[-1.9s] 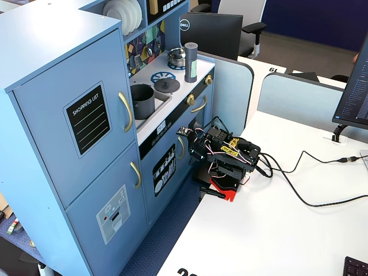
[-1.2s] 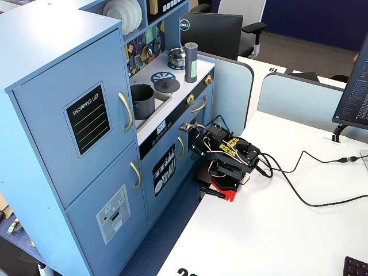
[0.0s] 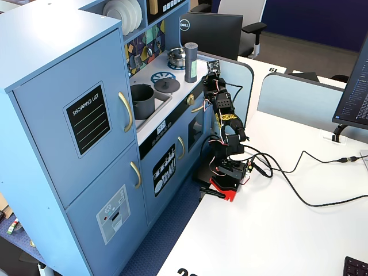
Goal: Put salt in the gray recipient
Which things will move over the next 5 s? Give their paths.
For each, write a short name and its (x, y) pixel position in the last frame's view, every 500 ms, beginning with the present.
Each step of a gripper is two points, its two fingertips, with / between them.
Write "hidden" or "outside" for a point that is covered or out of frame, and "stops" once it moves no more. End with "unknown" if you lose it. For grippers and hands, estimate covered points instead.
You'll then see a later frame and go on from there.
gray salt shaker with green label: (191, 63) (191, 63) (191, 63) (191, 63) (189, 62) (185, 56) (167, 55) (148, 68) (141, 75) (139, 77) (135, 78)
black robot gripper: (202, 79)/(209, 78) (190, 71)/(206, 70) (183, 68)/(201, 66) (178, 65)/(196, 62) (175, 59)/(192, 59) (174, 52)/(189, 56) (159, 47)/(171, 59) (140, 56)/(148, 74) (131, 62)/(136, 83) (133, 65)/(132, 85) (129, 66)/(128, 85)

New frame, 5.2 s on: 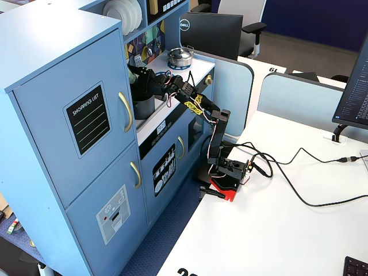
gray salt shaker with green label: (134, 79) (135, 83) (135, 79) (134, 80) (137, 75) (158, 63) (185, 50) (191, 54) (191, 56) (190, 59) (191, 61)
black robot gripper: (128, 66)/(127, 86) (129, 71)/(128, 90) (129, 67)/(127, 86) (128, 68)/(126, 87) (127, 61)/(131, 82) (148, 52)/(156, 68) (176, 43)/(189, 51) (182, 51)/(197, 52) (182, 53)/(196, 54) (181, 57)/(196, 57) (179, 64)/(196, 62)

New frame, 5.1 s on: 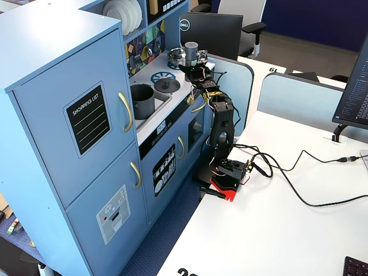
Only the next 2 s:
black robot gripper: (179, 66)/(196, 64) (181, 87)/(193, 87) (183, 114)/(187, 116) (186, 139)/(189, 141) (189, 164)/(191, 166)

